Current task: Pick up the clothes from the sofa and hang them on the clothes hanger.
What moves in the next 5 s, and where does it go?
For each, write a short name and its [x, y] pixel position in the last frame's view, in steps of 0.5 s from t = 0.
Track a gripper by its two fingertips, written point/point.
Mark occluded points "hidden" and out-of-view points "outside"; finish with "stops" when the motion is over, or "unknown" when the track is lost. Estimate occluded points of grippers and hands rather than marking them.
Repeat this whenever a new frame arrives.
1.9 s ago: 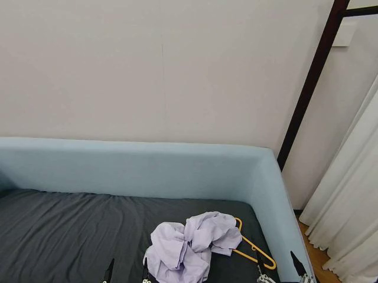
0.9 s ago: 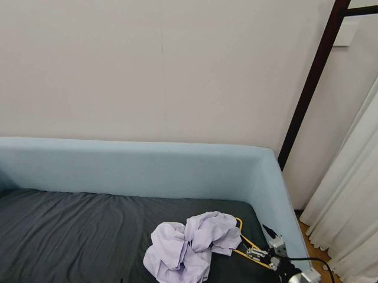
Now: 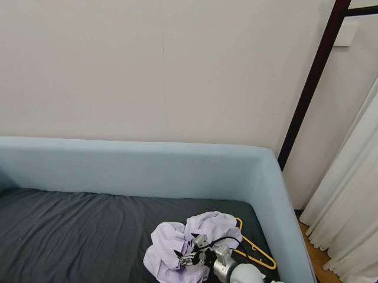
lavender shirt: [190, 248] [190, 248] [190, 248] [193, 247] [196, 246] [200, 245] stops
robot's right gripper: [192, 235]/[176, 249] [184, 244]/[173, 256] [176, 254]/[173, 256] [179, 239]/[179, 239] [213, 207]/[213, 207] [240, 210]/[240, 210] [251, 208]/[241, 214] [208, 247]/[191, 262] [177, 271]/outside [173, 277]/outside [171, 282]/outside

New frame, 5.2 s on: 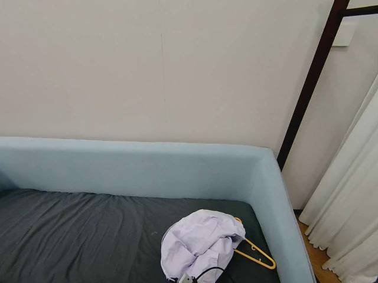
lavender shirt: [200, 248] [198, 245] [174, 231] [156, 232] [177, 255] [189, 255] [193, 254] stops
robot's left gripper: outside outside outside outside outside outside/[91, 282] outside/[97, 279] stops
robot's right gripper: [171, 280]/[171, 280] [172, 236]/[171, 236] [141, 188]/[140, 188] [152, 176]/[152, 176] [205, 253]/[205, 253] [231, 249]/[231, 249] [247, 227]/[242, 234] [237, 237]/[219, 244] [214, 243]/[194, 244] [211, 247]/[191, 248] [204, 251]/[193, 252]

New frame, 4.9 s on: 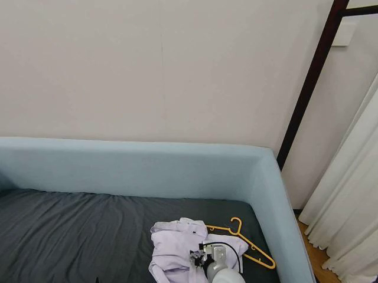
lavender shirt: [193, 254] [192, 254] [192, 254] [191, 254] [192, 254] [192, 254] [192, 254] [192, 254] [193, 253] [191, 249] [187, 225]
robot's left gripper: outside/[96, 280] outside/[96, 279] [79, 271]/[109, 266] [111, 237]/[133, 240] [122, 230]/[140, 237] [132, 221]/[148, 226] [146, 228]/[162, 234] [151, 227]/[163, 230] [157, 229]/[159, 230] [156, 224]/[156, 224] [147, 185]/[147, 185]
robot's right gripper: [204, 250]/[192, 251] [200, 253]/[198, 253] [205, 248]/[205, 248] [213, 245]/[213, 245] [214, 243]/[214, 243] [209, 245]/[209, 245] [214, 242]/[214, 242] [218, 240]/[218, 240] [219, 240]/[218, 240] [221, 235]/[220, 235] [230, 197]/[230, 197]

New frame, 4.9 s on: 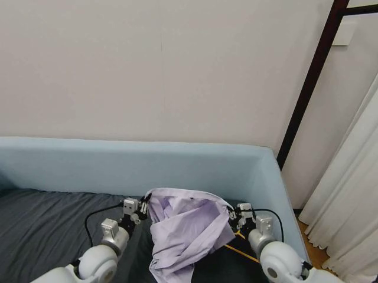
lavender shirt: [187, 232] [188, 197] [180, 167] [164, 163] [169, 178] [175, 220] [180, 239] [179, 245] stops
robot's left gripper: [150, 195]/[150, 195] [146, 145]/[146, 145] [127, 98]/[127, 98] [102, 103]/[102, 103] [97, 103]/[98, 104] [126, 151]/[126, 151] [146, 188]/[146, 188] [146, 199]/[146, 199] [151, 199]/[151, 199] [159, 204]/[159, 205] [159, 208]/[159, 208]
robot's right gripper: [229, 208]/[229, 208] [231, 150]/[231, 150] [226, 111]/[226, 111] [216, 114]/[216, 114] [237, 119]/[236, 119] [217, 168]/[217, 168] [211, 198]/[211, 198] [210, 211]/[207, 211] [239, 214]/[225, 217] [253, 233]/[237, 242] [248, 232]/[234, 240]

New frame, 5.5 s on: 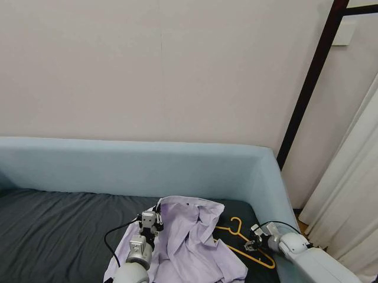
orange clothes hanger: [234, 242] [234, 242] [240, 242] [238, 208] [237, 189] [232, 192] [223, 211] [214, 218] [204, 218] [197, 217] [191, 216]
robot's left gripper: [158, 205]/[159, 205] [159, 205]/[159, 205] [160, 205]/[160, 205] [160, 204]/[160, 204] [161, 206]/[161, 206] [158, 199]/[159, 199] [158, 194]/[158, 194] [163, 204]/[163, 204] [169, 204]/[169, 204] [177, 208]/[177, 208] [184, 216]/[184, 216]
robot's right gripper: [252, 236]/[242, 243] [247, 238]/[244, 241] [250, 239]/[249, 240] [252, 212]/[251, 212] [251, 187]/[250, 187] [251, 194]/[250, 194] [243, 213]/[242, 213] [231, 214]/[230, 215] [221, 216]/[220, 217] [212, 214]/[212, 215] [207, 211]/[207, 212]

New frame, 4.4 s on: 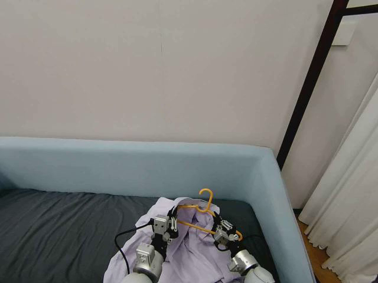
lavender shirt: [175, 248] [175, 248] [175, 249] [175, 249] [178, 243] [178, 238] stops
orange clothes hanger: [198, 218] [192, 217] [190, 218] [192, 217] [203, 204] [196, 190] [197, 189] [199, 189] [200, 189] [198, 192] [194, 194]
robot's left gripper: [175, 208]/[175, 208] [183, 212]/[183, 212] [181, 225]/[182, 225] [177, 229]/[179, 230] [160, 228]/[174, 236] [153, 176]/[170, 196] [154, 177]/[166, 196] [171, 181]/[176, 197] [182, 185]/[186, 197] [182, 194]/[182, 195] [177, 197]/[177, 198]
robot's right gripper: [215, 214]/[214, 215] [208, 212]/[207, 212] [206, 210]/[205, 211] [206, 211]/[206, 212] [214, 201]/[214, 202] [209, 182]/[208, 183] [209, 181]/[209, 182] [211, 182]/[211, 183] [212, 180]/[211, 181] [211, 183]/[210, 184] [212, 183]/[210, 186]

